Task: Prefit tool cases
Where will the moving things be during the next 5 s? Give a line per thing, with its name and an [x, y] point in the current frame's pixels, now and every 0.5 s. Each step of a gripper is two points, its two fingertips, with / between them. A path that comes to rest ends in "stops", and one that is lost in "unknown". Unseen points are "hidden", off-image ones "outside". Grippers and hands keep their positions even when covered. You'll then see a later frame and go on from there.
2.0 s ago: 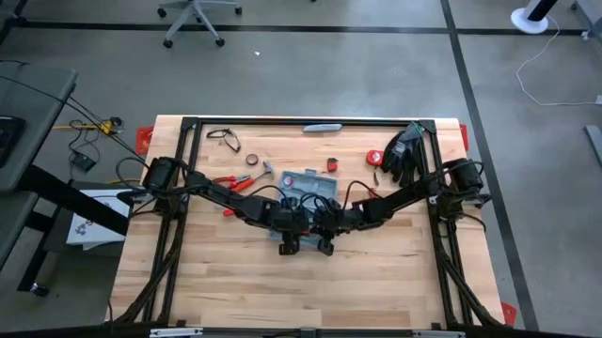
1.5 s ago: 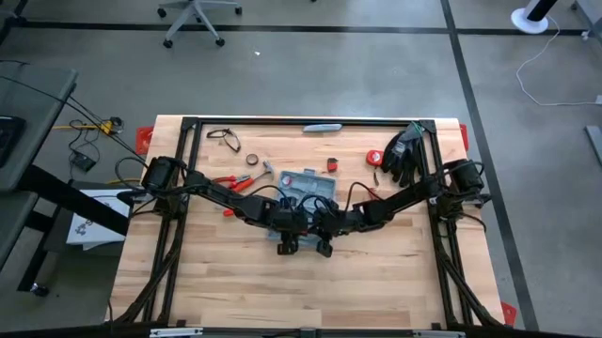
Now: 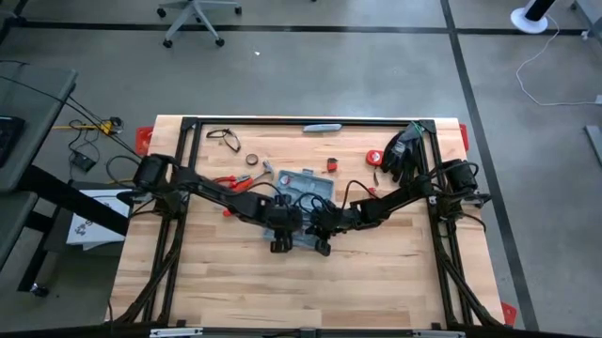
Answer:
grey-blue tool case: [300, 208] [299, 208] [298, 208] [296, 208] [295, 208] [295, 208] [294, 208] [301, 208] [304, 206] [310, 204] [314, 202]
robot's left gripper: [294, 225]/[294, 230] [295, 229]/[294, 234] [294, 228]/[294, 233] [292, 227]/[292, 231] [292, 224]/[292, 231] [293, 218]/[293, 228] [271, 222]/[271, 232] [286, 228]/[287, 235] [289, 226]/[291, 233] [297, 225]/[299, 232] [308, 225]/[309, 232]
robot's right gripper: [306, 232]/[306, 232] [305, 232]/[305, 232] [301, 229]/[301, 229] [297, 232]/[297, 232] [298, 233]/[298, 233] [298, 233]/[298, 233] [299, 232]/[299, 232] [306, 234]/[306, 234] [307, 231]/[307, 231] [305, 224]/[305, 224] [315, 219]/[315, 219]

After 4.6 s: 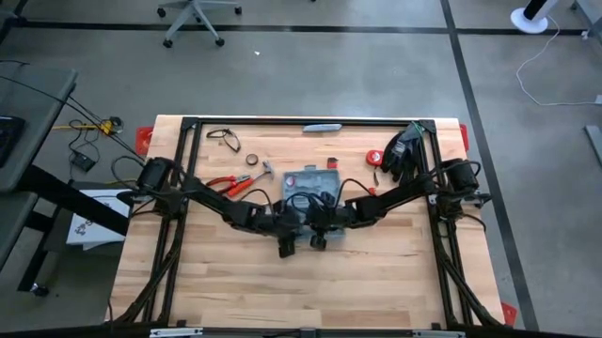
robot's right gripper: [304, 222]/[304, 222] [315, 217]/[315, 217] [321, 221]/[321, 221] [322, 223]/[322, 223] [322, 224]/[322, 224] [329, 218]/[329, 218] [327, 222]/[327, 222] [328, 220]/[328, 220] [314, 223]/[314, 223] [314, 224]/[314, 224] [300, 236]/[300, 235]

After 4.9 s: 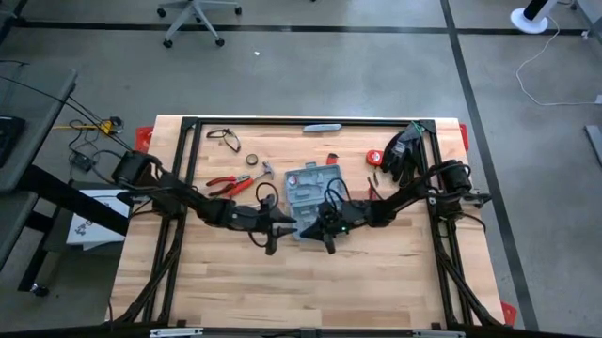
robot's left gripper: [297, 223]/[298, 230] [296, 222]/[296, 230] [295, 222]/[296, 230] [295, 222]/[296, 229] [294, 221]/[295, 228] [294, 220]/[295, 227] [294, 211]/[296, 217] [293, 209]/[295, 216] [296, 204]/[298, 210] [324, 193]/[324, 200] [340, 190]/[339, 196]
robot's right gripper: [300, 235]/[300, 235] [299, 236]/[299, 236] [298, 236]/[298, 236] [297, 237]/[297, 237] [297, 238]/[297, 238] [299, 242]/[299, 242] [301, 239]/[301, 239] [296, 242]/[296, 242] [309, 234]/[309, 234] [344, 210]/[344, 210] [371, 207]/[371, 207]

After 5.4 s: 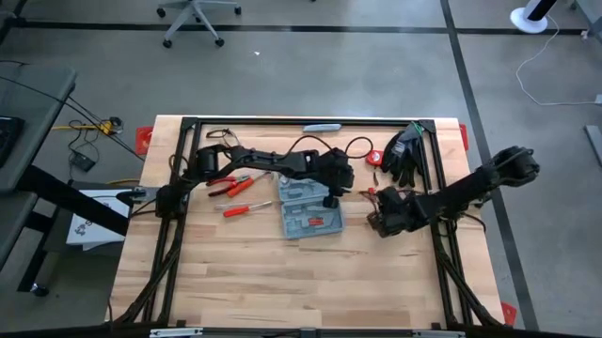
robot's left gripper: [352, 184]/[351, 191] [359, 181]/[357, 187] [348, 185]/[346, 192] [348, 190]/[346, 197] [349, 192]/[347, 199] [352, 191]/[351, 198] [361, 188]/[358, 200] [366, 187]/[363, 200] [366, 189]/[363, 202] [373, 189]/[370, 202] [360, 186]/[358, 198]
robot's right gripper: [379, 203]/[379, 203] [382, 192]/[382, 192] [380, 187]/[380, 187] [376, 188]/[376, 188] [366, 190]/[366, 190] [367, 186]/[367, 186] [370, 184]/[373, 182] [370, 181]/[372, 180] [368, 169]/[369, 167] [370, 169]/[371, 166] [382, 180]/[385, 179]

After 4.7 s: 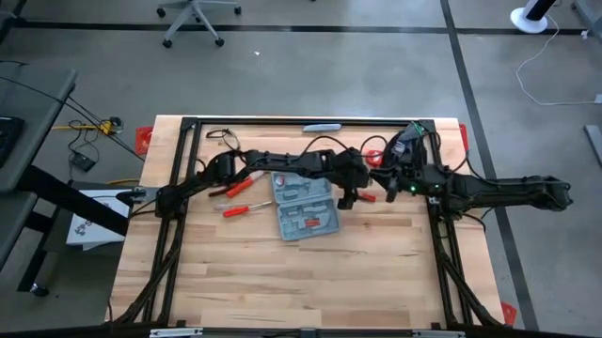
robot's left gripper: [367, 185]/[365, 198] [361, 185]/[358, 197] [348, 192]/[345, 204] [340, 197]/[337, 207] [341, 199]/[339, 209] [345, 194]/[343, 203] [321, 180]/[319, 188] [305, 180]/[305, 187] [324, 199]/[324, 206] [332, 198]/[332, 205] [332, 197]/[332, 204]
robot's right gripper: [370, 173]/[371, 171] [385, 182]/[388, 181] [377, 190]/[380, 189] [367, 193]/[370, 191] [365, 194]/[369, 192] [364, 194]/[367, 193] [364, 196]/[367, 194] [363, 195]/[366, 193] [355, 197]/[358, 195] [370, 194]/[373, 192] [372, 199]/[372, 198]

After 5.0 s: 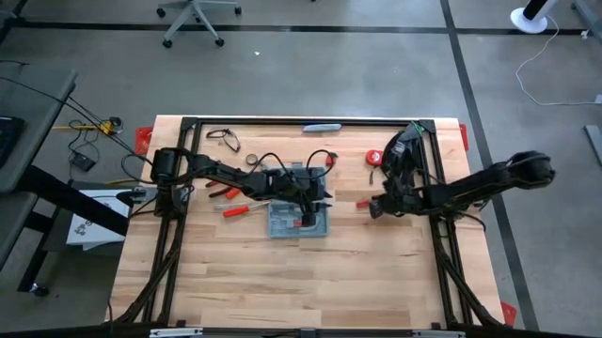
red bit holder: [365, 204] [360, 206] [356, 209] [352, 210] [348, 212] [345, 212] [345, 212] [345, 212] [345, 212] [344, 209] [343, 206]
robot's left gripper: [332, 197]/[332, 204] [332, 197]/[332, 204] [332, 198]/[332, 206] [334, 200]/[334, 207] [346, 208]/[345, 215] [348, 203]/[347, 214] [347, 206]/[347, 219] [346, 210]/[346, 217] [346, 210]/[346, 214] [347, 206]/[347, 210] [342, 198]/[342, 203]
robot's right gripper: [372, 199]/[372, 198] [361, 203]/[361, 203] [364, 200]/[364, 200] [362, 211]/[362, 211] [357, 211]/[357, 211] stops

